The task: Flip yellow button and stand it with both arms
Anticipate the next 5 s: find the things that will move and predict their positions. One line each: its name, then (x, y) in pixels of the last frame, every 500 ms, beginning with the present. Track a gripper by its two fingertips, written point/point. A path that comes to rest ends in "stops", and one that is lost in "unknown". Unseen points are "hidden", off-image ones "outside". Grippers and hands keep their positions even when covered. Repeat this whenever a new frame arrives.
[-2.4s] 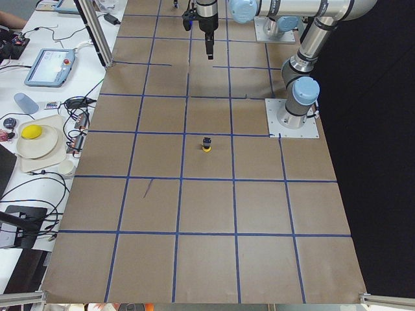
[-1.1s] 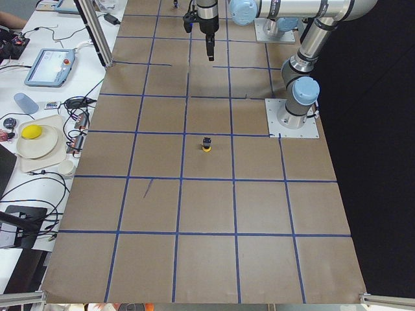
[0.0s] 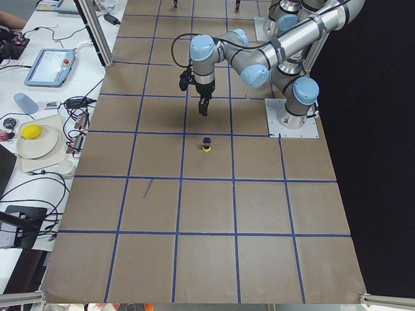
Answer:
robot gripper: (204, 116)/(201, 112) (202, 141)/(199, 137) (202, 144)/(199, 140) (203, 144)/(200, 141) (204, 139)/(201, 137) (197, 96)/(196, 94) (190, 54)/(192, 51) (184, 13)/(188, 11) (186, 10)/(190, 7) (188, 7)/(192, 4) (191, 3)/(194, 1)

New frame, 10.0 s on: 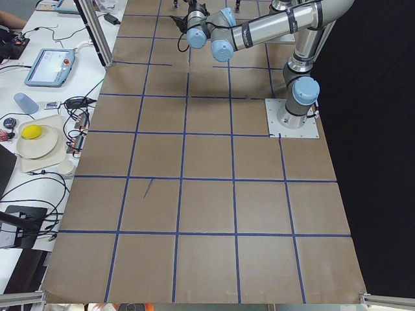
robot gripper: outside outside (191, 51)/(193, 47) (196, 58)/(197, 54) (200, 65)/(200, 61) (204, 73)/(203, 68) (204, 69)/(204, 64) (205, 65)/(205, 60) (206, 60)/(206, 56) stops

